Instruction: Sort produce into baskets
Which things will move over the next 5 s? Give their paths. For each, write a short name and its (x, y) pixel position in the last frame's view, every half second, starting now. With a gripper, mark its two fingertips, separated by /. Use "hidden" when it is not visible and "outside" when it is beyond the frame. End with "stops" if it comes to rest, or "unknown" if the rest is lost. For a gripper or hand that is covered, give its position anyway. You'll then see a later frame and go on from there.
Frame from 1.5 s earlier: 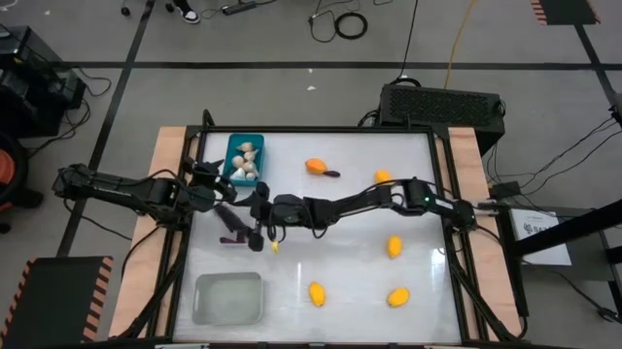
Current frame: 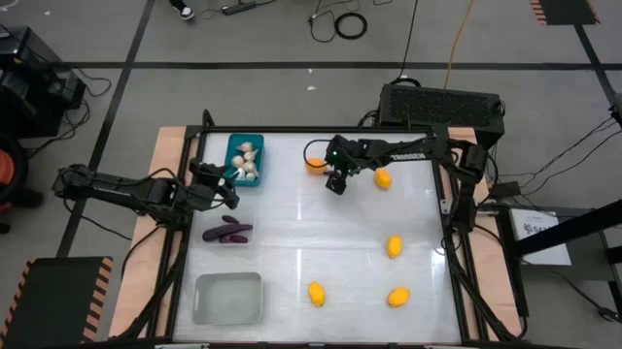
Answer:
small purple eggplant: (331, 174) (331, 174) hidden hidden hidden (240, 234) (241, 234) (242, 234) (243, 234) (243, 234) hidden
robot's left gripper: (232, 166)/(240, 173) (247, 190)/(251, 198) (249, 190)/(252, 199) (249, 189)/(252, 198) (247, 174)/(253, 183) (245, 171)/(252, 179) (246, 171)/(252, 179) (245, 171)/(251, 179) (258, 190)/(261, 200) (270, 226)/(267, 237) (302, 255)/(298, 266)
robot's right gripper: (330, 180)/(339, 165) (332, 181)/(338, 172) (333, 174)/(334, 173) (295, 211)/(296, 209) (243, 230)/(243, 228) (231, 230)/(232, 228) (230, 232)/(232, 222) (245, 232)/(247, 218) (283, 242)/(284, 227) (316, 258)/(315, 243) (350, 260)/(355, 245)

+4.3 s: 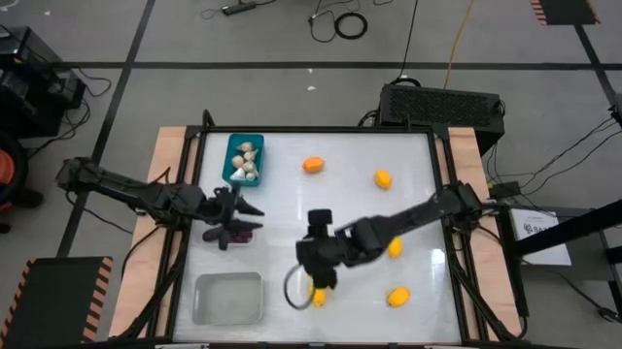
yellow mango: (316, 294) (316, 294) (316, 294) hidden hidden hidden (311, 299) hidden hidden (304, 287) (279, 271)
robot's left gripper: (265, 215)/(263, 225) (287, 238)/(284, 249) (327, 281)/(322, 292) (325, 297)/(320, 307) (324, 297)/(316, 305) (322, 284)/(306, 299) (318, 286)/(299, 293) (319, 287)/(300, 292) (315, 294)/(301, 297) (316, 280)/(305, 286) (283, 259)/(277, 273)
robot's right gripper: (305, 253)/(304, 238) (341, 250)/(345, 235) (351, 286)/(354, 271) (358, 293)/(360, 277) (354, 282)/(358, 267) (351, 275)/(355, 260) stops

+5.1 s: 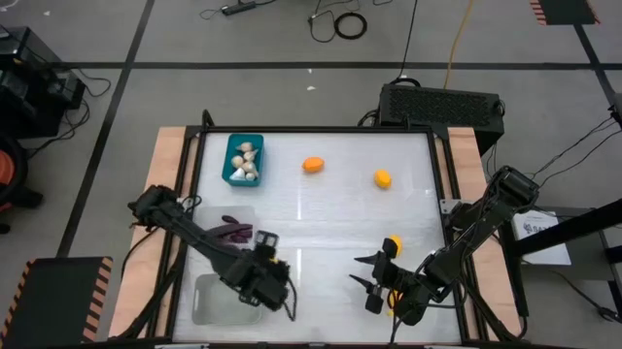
yellow mango: (272, 267) hidden hidden hidden (253, 299) stops
robot's left gripper: (271, 256)/(267, 271) (242, 283)/(243, 299) (239, 294)/(242, 310) (238, 285)/(245, 303) (269, 276)/(275, 294) (331, 250)/(336, 270) (378, 245)/(383, 263) (378, 238)/(384, 255) (376, 242)/(381, 259) stops
robot's right gripper: (350, 274)/(355, 259) (353, 288)/(357, 274) (358, 296)/(362, 282) (361, 296)/(363, 281) (368, 303)/(369, 287) (379, 273)/(385, 259) (399, 252)/(408, 243) (412, 241)/(420, 236) (401, 249)/(401, 249) (397, 259)/(397, 259) (406, 245)/(406, 245)

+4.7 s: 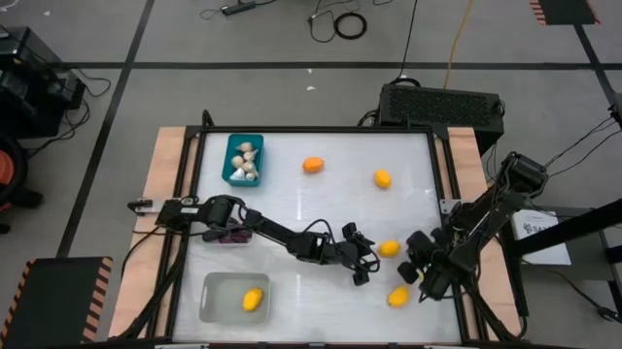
yellow mango: (389, 248) (388, 248) (384, 250) (377, 250) (373, 251) (371, 252) (369, 254) (345, 266) (286, 295) hidden hidden
robot's left gripper: (375, 243)/(380, 260) (375, 242)/(380, 259) (373, 242)/(377, 259) (372, 242)/(376, 259) (372, 242)/(376, 259) (369, 243)/(373, 259) (370, 245)/(373, 256) (346, 260)/(347, 272) (275, 292)/(277, 305) (242, 291)/(248, 302) (226, 295)/(231, 307)
robot's right gripper: (407, 251)/(407, 251) (403, 245)/(403, 245) (398, 245)/(398, 245) (391, 248)/(391, 248) (382, 249)/(382, 249) (383, 250)/(383, 250) (383, 251)/(383, 251) (384, 272)/(384, 272) (378, 286)/(378, 286) stops

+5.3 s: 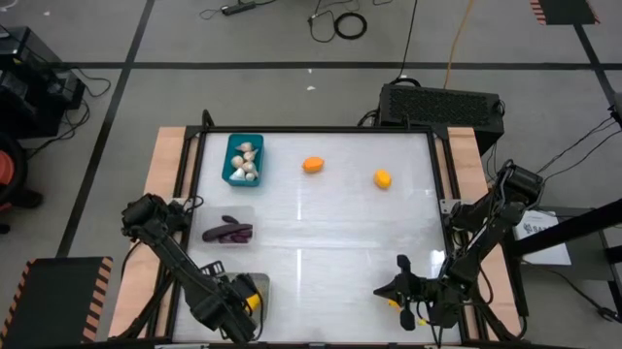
orange mango: (313, 165) (313, 165) (313, 165) (313, 165) (311, 166) (310, 168) (308, 170) (309, 171) (318, 183) (296, 217) (266, 256)
robot's left gripper: (222, 291)/(227, 304) (225, 290)/(232, 309) (261, 268)/(270, 285) (305, 189)/(312, 205) (305, 155)/(315, 167) (313, 157)/(320, 169) (306, 163)/(314, 175) (308, 167)/(314, 176) (321, 176)/(327, 187) (292, 228)/(297, 243) (244, 276)/(253, 290)
robot's right gripper: (374, 292)/(374, 292) (373, 294)/(373, 294) (370, 289)/(370, 289) (364, 277)/(364, 277) (362, 263)/(362, 263) (369, 260)/(369, 260) (369, 259)/(369, 259) (367, 254)/(367, 254) (367, 255)/(367, 255) (361, 249)/(361, 249) (350, 233)/(350, 233)

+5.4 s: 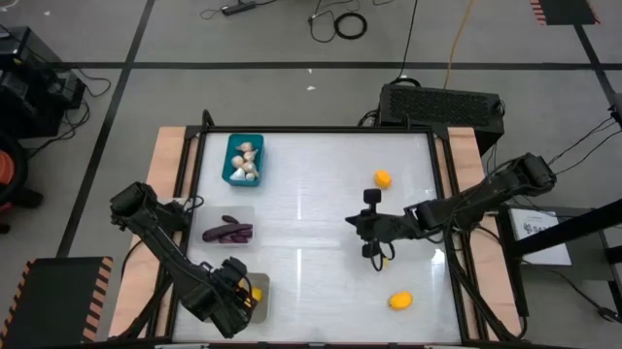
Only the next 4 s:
yellow mango: (383, 178) hidden hidden (383, 178) (383, 178) (391, 182) (399, 185) stops
robot's left gripper: (229, 283)/(241, 292) (227, 282)/(243, 293) (238, 276)/(254, 289) (287, 209)/(297, 228) (256, 183)/(269, 201) (254, 185)/(271, 198) (267, 186)/(284, 199) (274, 190)/(289, 205) (275, 192)/(290, 207)
robot's right gripper: (346, 219)/(346, 219) (342, 205)/(342, 205) (353, 174)/(353, 174) (381, 155)/(383, 154) (381, 168)/(390, 160) (379, 180)/(390, 169) (385, 179)/(397, 167) (395, 186)/(405, 173) (397, 183)/(408, 170)

